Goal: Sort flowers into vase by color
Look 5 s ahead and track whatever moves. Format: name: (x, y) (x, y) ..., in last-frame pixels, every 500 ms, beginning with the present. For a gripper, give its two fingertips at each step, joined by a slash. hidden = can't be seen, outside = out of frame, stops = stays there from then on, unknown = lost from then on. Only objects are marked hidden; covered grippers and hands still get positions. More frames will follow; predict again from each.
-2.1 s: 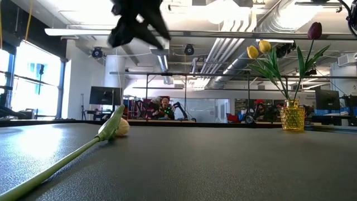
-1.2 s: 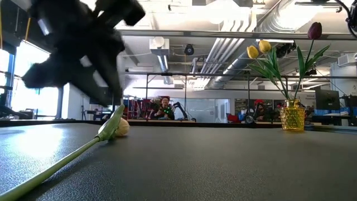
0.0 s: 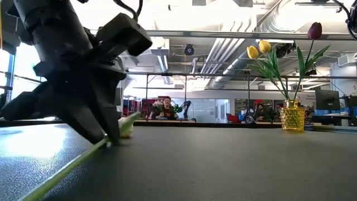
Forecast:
white tulip with green stem: (90, 152) (105, 137) (150, 64) (208, 4) hidden hidden hidden hidden hidden hidden hidden
left gripper: (102, 146)/(117, 145) (126, 132)/(132, 130) (170, 50)/(173, 49) (207, 3)/(209, 1) outside outside outside outside outside outside outside

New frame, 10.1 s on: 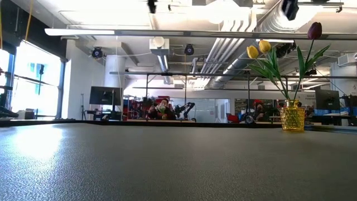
left gripper: outside (149, 6)/(150, 5) (147, 27)/(148, 26) (141, 32)/(142, 30) (135, 36)/(136, 35) (128, 35)/(129, 34) (119, 34)/(120, 32) (115, 36)/(116, 34) (109, 41)/(110, 39) (108, 45)/(109, 44) (106, 45)/(107, 43)
right gripper: outside outside (262, 6)/(263, 9) (270, 14)/(271, 17) (277, 22)/(278, 25) (283, 13)/(284, 16) (286, 15)/(286, 18) (285, 20)/(285, 23) (284, 25)/(284, 27) (283, 28)/(283, 31) (283, 30)/(284, 33)

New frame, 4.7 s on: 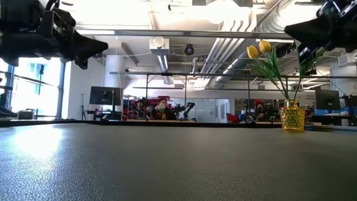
left gripper: (107, 46)/(108, 45) (105, 44)/(107, 42) (105, 49)/(107, 47) (103, 46)/(104, 44) (101, 44)/(102, 42) (100, 47)/(101, 45) stops
right gripper: (284, 28)/(285, 31) (283, 32)/(283, 35) (279, 39)/(280, 42) (281, 36)/(281, 39) (283, 35)/(284, 38) (284, 42)/(284, 45) stops

